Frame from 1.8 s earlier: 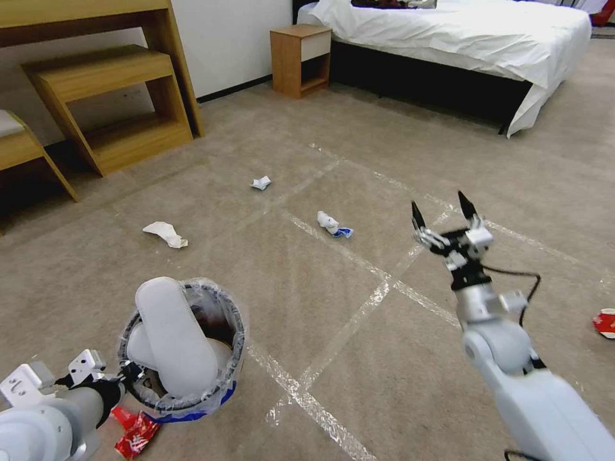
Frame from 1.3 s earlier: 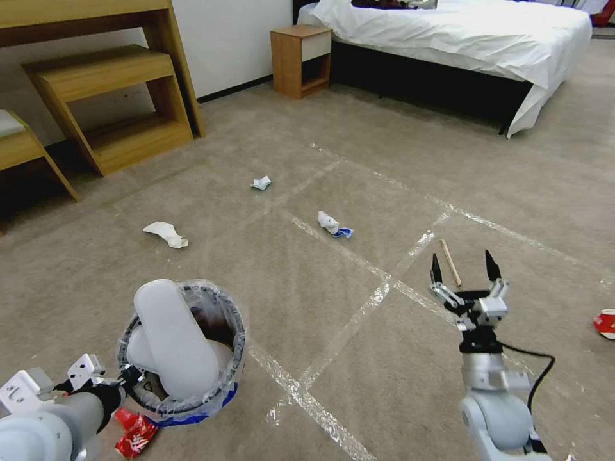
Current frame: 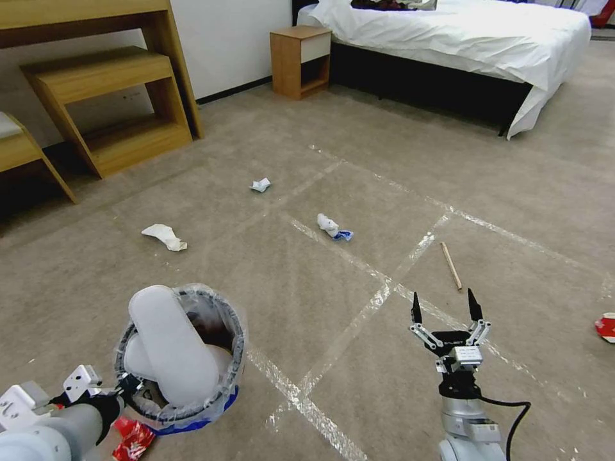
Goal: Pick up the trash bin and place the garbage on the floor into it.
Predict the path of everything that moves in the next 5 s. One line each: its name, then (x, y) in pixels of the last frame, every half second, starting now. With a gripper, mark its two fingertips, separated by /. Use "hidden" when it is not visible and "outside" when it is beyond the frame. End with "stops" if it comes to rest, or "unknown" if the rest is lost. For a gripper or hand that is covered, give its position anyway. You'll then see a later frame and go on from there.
crumpled white and blue plastic bag: (332, 228) (333, 245) (338, 267) (342, 295) (346, 327) (351, 367) (354, 394) (355, 400) stops
robot's left gripper: (145, 379)/(145, 378) (143, 377)/(143, 377) (142, 377)/(142, 377) (141, 379)/(141, 379) (142, 380)/(142, 380) (142, 379)/(142, 378) (141, 378)/(141, 378) (141, 380)/(141, 380) (134, 383)/(134, 383) (129, 379)/(129, 378) (133, 374)/(133, 374)
robot's right gripper: (470, 292)/(416, 296) (468, 289)/(415, 292) (461, 287)/(409, 292) (459, 288)/(407, 293) (456, 287)/(404, 293) (452, 285)/(401, 292) (451, 283)/(400, 290) (460, 283)/(409, 289) (449, 271)/(402, 286) (402, 291)/(383, 329) (395, 337)/(389, 381)

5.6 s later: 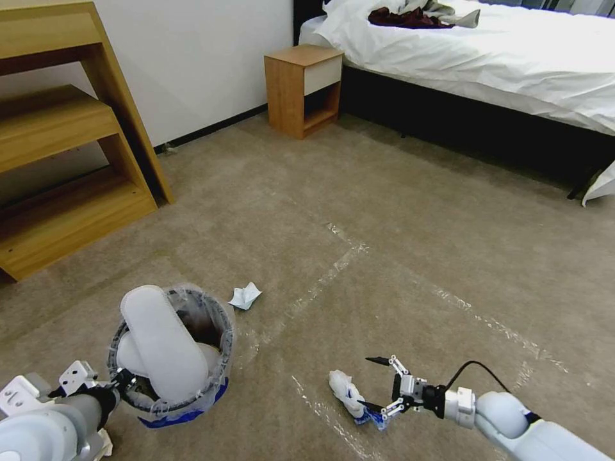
robot's right gripper: (370, 357)/(362, 400) (371, 366)/(361, 405) (370, 375)/(358, 412) (370, 382)/(357, 417) (369, 376)/(354, 409) (362, 375)/(347, 406) (351, 380)/(337, 413) (349, 383)/(336, 412) (356, 383)/(340, 415) (349, 388)/(337, 412) (344, 394)/(340, 403)

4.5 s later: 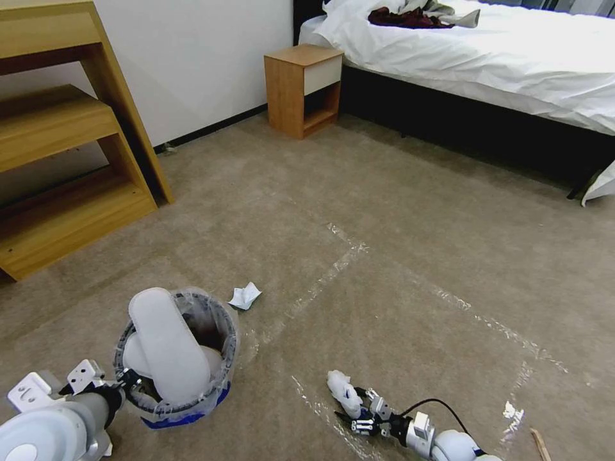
trash bin with plastic liner: (177, 357) (177, 357) (172, 357) (168, 352) (172, 347) stops
crumpled white and blue plastic bag: (349, 400) (346, 395) (360, 331) (353, 235) (284, 257) (232, 278) (207, 299) (182, 320) (183, 331) (196, 350) (205, 363)
robot's left gripper: (141, 377)/(141, 376) (141, 377)/(141, 376) (137, 376)/(137, 375) (132, 371)/(132, 371) (136, 364)/(137, 364) (138, 365)/(138, 365) stops
robot's right gripper: (349, 388)/(337, 412) (344, 394)/(340, 403) (355, 350)/(355, 350) (349, 231)/(349, 232) (292, 236)/(292, 237) (226, 293)/(226, 294) (185, 326)/(185, 327) (186, 324)/(186, 325) (191, 329)/(192, 337) (190, 316)/(194, 358) (189, 307)/(196, 371)

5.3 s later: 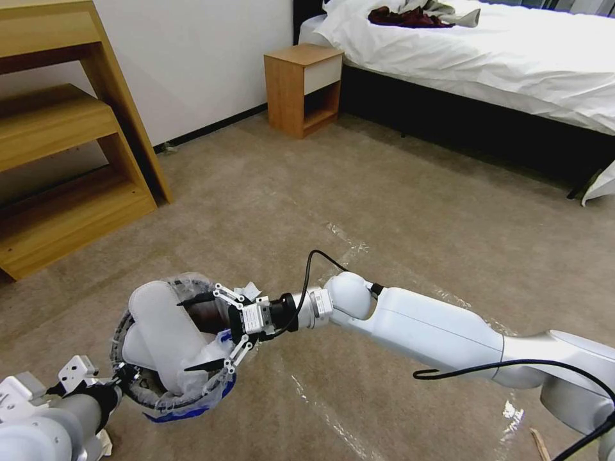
trash bin with plastic liner: (176, 348) (173, 347) (167, 349) (161, 351) (145, 357) (129, 362) (122, 362) (119, 359) stops
crumpled white and blue plastic bag: (206, 364) (201, 360) (195, 362) (191, 364) (175, 368) (160, 373) (155, 373) (152, 370) stops
robot's left gripper: (141, 368)/(141, 368) (137, 368)/(137, 368) (132, 371)/(132, 370) (125, 374)/(125, 374) (106, 382)/(106, 382) (91, 388)/(91, 388) (77, 387)/(78, 387) (80, 385)/(81, 385) stops
robot's right gripper: (184, 305)/(192, 369) (233, 175)/(220, 240) (364, 151)/(326, 178) (456, 199)/(411, 207) (472, 255)/(421, 262) (459, 268)/(408, 276) (449, 272)/(398, 282) (441, 274)/(390, 285) (438, 273)/(388, 284) (435, 274)/(386, 285) (432, 273)/(383, 285)

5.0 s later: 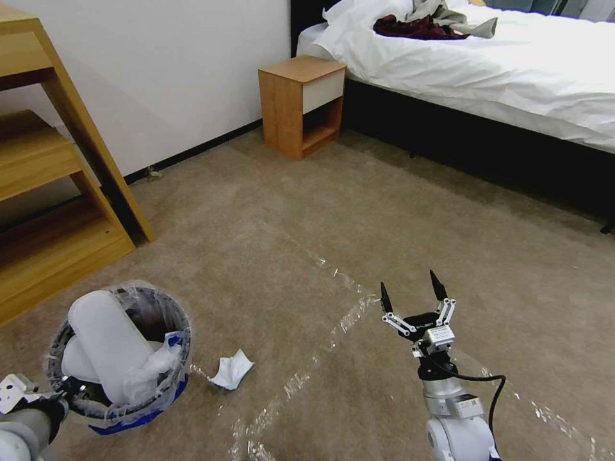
trash bin with plastic liner: (119, 357) (112, 356) (100, 357) (108, 351) (105, 353) (92, 356) (93, 357) (93, 358) (95, 358) (98, 356) (101, 357)
crumpled white and blue plastic bag: (152, 368) (146, 367) (134, 368) (140, 362) (137, 364) (128, 366) (128, 367) (129, 368) (130, 367) stops
robot's left gripper: (81, 383)/(81, 383) (76, 383)/(76, 383) (59, 384)/(59, 384) (68, 376)/(68, 376) (68, 378)/(68, 378) (53, 383)/(53, 383) (53, 385)/(53, 385) (54, 388)/(54, 388) (54, 383)/(54, 383) (58, 383)/(59, 382) (62, 384)/(62, 384)
robot's right gripper: (432, 273)/(383, 285) (432, 268)/(383, 280) (377, 255)/(347, 293) (325, 286)/(316, 333) (262, 314)/(264, 364) (220, 336)/(226, 387) (204, 346)/(213, 397) (204, 379)/(216, 432) (233, 407)/outside (241, 388)/(253, 440) (230, 356)/(236, 405)

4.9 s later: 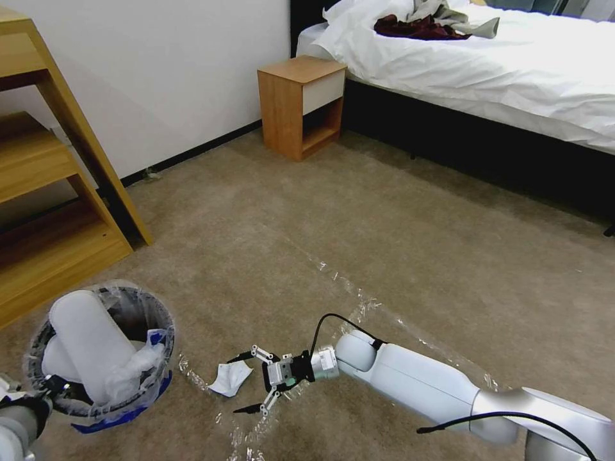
robot's left gripper: (62, 384)/(62, 383) (64, 384)/(64, 384) (65, 383)/(65, 383) (67, 383)/(68, 383) (69, 382)/(69, 382) (68, 382)/(68, 382) (69, 381)/(69, 381) (71, 381)/(72, 380) stops
robot's right gripper: (231, 360)/(237, 408) (228, 348)/(232, 394) (233, 350)/(237, 392) (242, 346)/(246, 386) (240, 344)/(244, 384) (239, 351)/(243, 390) (238, 353)/(241, 391) (240, 355)/(242, 393) (248, 352)/(248, 389) (255, 337)/(252, 371) (257, 334)/(254, 368)

